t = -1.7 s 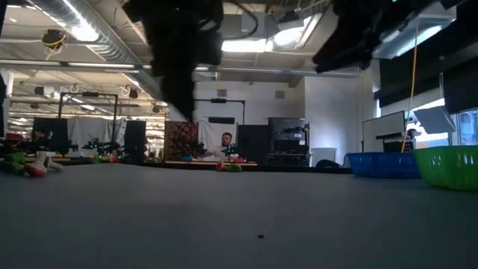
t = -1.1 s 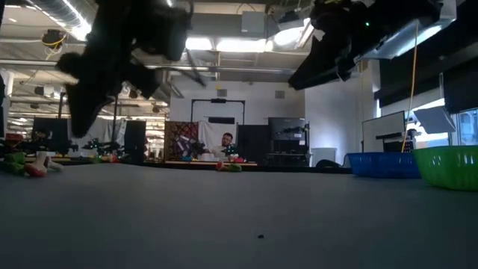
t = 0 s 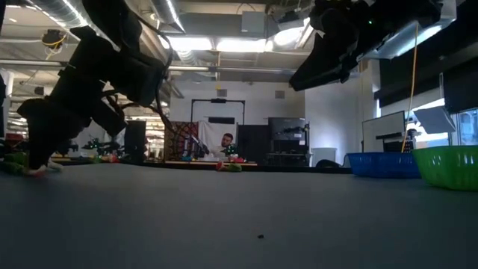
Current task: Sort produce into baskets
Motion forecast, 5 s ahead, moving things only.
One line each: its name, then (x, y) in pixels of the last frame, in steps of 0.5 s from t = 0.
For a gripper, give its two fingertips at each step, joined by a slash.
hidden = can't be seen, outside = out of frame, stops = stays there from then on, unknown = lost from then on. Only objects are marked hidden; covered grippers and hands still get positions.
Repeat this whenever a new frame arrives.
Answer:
red-capped toy mushroom: (37, 167) (42, 166) (49, 167) (54, 168) (54, 168) (54, 168) (54, 169) (64, 166) (135, 135) (230, 84) (282, 55)
robot's left gripper: (40, 161)/(34, 166) (33, 163)/(33, 164) (81, 153)/(81, 153) (82, 149)/(82, 149) (71, 145)/(65, 146) (63, 146)/(57, 149) (55, 163)/(49, 167) (56, 165)/(55, 166) (131, 132)/(130, 131) (233, 81)/(233, 80) (282, 50)/(282, 49)
robot's right gripper: (290, 83)/(294, 89) (290, 83)/(294, 89) (290, 83)/(294, 89) (291, 84)/(295, 90) (291, 85)/(296, 91) (291, 85)/(296, 91) (292, 85)/(296, 91) (291, 85)/(296, 91) (290, 84)/(295, 90) (289, 74)/(293, 90) (276, 65)/(275, 82)

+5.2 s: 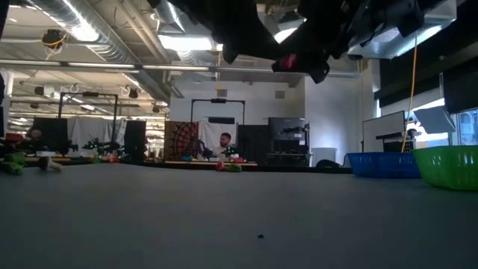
red-capped toy mushroom: (287, 60) (286, 61) (326, 85) (381, 115) (437, 145) hidden hidden hidden hidden hidden hidden
robot's left gripper: (282, 57)/(282, 56) (281, 60)/(282, 56) (272, 68)/(273, 59) (265, 80)/(266, 72) (265, 80)/(266, 72) (265, 80)/(266, 72) (265, 80)/(266, 73) (264, 82)/(265, 74) (264, 81)/(265, 74) (231, 83)/(229, 75) (134, 95)/(133, 92)
robot's right gripper: (275, 54)/(273, 69) (277, 63)/(277, 64) (331, 93)/(331, 94) (423, 108)/(424, 108) (459, 146)/(459, 145) (470, 152)/(472, 149) outside outside outside (415, 130)/(418, 131) (300, 74)/(306, 85)

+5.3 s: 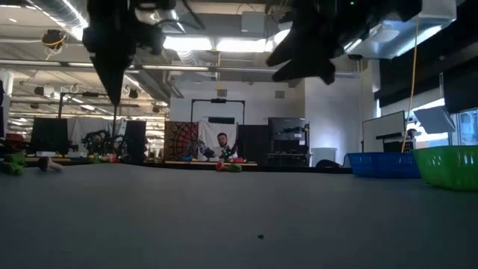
brown-capped toy mushroom: (49, 164) (49, 164) (49, 164) (49, 164) (58, 165) (75, 161) (132, 126) (187, 80) (220, 49) (222, 41) (225, 33)
robot's left gripper: (116, 104)/(116, 105) (76, 133)/(78, 137) (55, 151)/(58, 156) (40, 161)/(43, 167) (50, 167)/(51, 169) (61, 166)/(62, 166) (126, 133)/(126, 133) (186, 94)/(186, 93) (223, 48)/(222, 48) stops
robot's right gripper: (267, 65)/(273, 79) (255, 82)/(260, 98) (256, 83)/(261, 98) (256, 83)/(261, 99) (256, 83)/(261, 99) (255, 83)/(261, 98) (255, 83)/(261, 98) (250, 74)/(255, 91) (233, 31)/(236, 51) (231, 13)/(231, 32) (232, 26)/(232, 26)

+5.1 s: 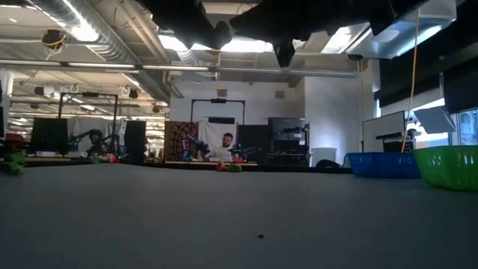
brown-capped toy mushroom: (226, 31) (263, 49) (354, 80) (444, 105) hidden hidden hidden hidden hidden hidden hidden
robot's left gripper: (223, 47)/(222, 45) (220, 55)/(215, 46) (220, 56)/(215, 48) (221, 56)/(215, 48) (220, 57)/(215, 48) (216, 61)/(211, 52) (217, 60)/(212, 51) (213, 64)/(206, 56) (168, 98)/(158, 91) (102, 119)/(92, 119) (47, 134)/(31, 137)
robot's right gripper: (232, 26)/(232, 26) (268, 42)/(268, 43) (355, 72)/(355, 73) (440, 96)/(440, 97) (446, 102)/(446, 103) outside (472, 135)/(477, 137) (402, 96)/(403, 112) (378, 82)/(377, 99) (373, 84)/(373, 100) (369, 85)/(369, 100)

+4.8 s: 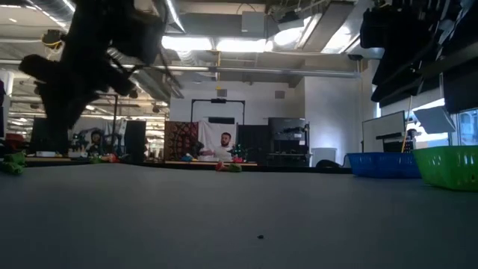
green toy broccoli: (15, 161) (15, 161) (16, 161) (21, 162) (27, 162) (52, 151) (118, 115) (191, 74) (215, 49) (239, 24) (260, 5)
robot's left gripper: (68, 128)/(55, 131) (36, 140)/(15, 143) (26, 153)/outside (25, 157)/(6, 159) (21, 158)/(15, 159) (36, 150)/(31, 150) (122, 115)/(119, 115) (203, 74)/(202, 71) (248, 23)/(248, 19) (265, 10)/(265, 6) (264, 11)/(264, 5)
robot's right gripper: (373, 84)/(373, 100) (369, 85)/(369, 100) (369, 85)/(368, 99) (367, 86)/(367, 99) (367, 86)/(367, 99) (368, 85)/(368, 99) (368, 87)/(368, 102) (322, 69)/(320, 94) (272, 16)/(272, 38) (265, 2)/(265, 17) (265, 9)/(265, 10)

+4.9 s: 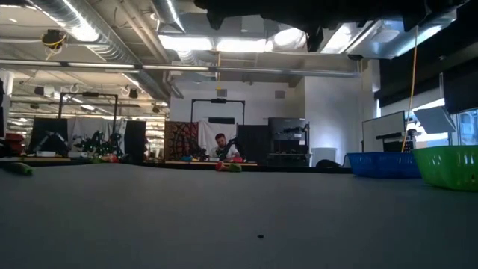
green toy broccoli: (258, 4) (270, 5) (364, 7) hidden hidden hidden hidden hidden hidden hidden hidden
robot's left gripper: (264, 10)/(264, 6) (258, 22)/(257, 11) (248, 38)/(246, 28) (250, 49)/(249, 39) (251, 56)/(249, 47) (251, 56)/(249, 47) (251, 56)/(249, 47) (208, 76)/(205, 67) (118, 109)/(112, 105) (42, 136)/(33, 137) (30, 153)/(23, 156)
robot's right gripper: (265, 9)/(265, 10) (275, 9)/(275, 10) (370, 14)/(368, 16) outside outside outside outside (450, 26)/(436, 59) (385, 82)/(382, 94) (382, 108)/(377, 114) (378, 106)/(375, 112)

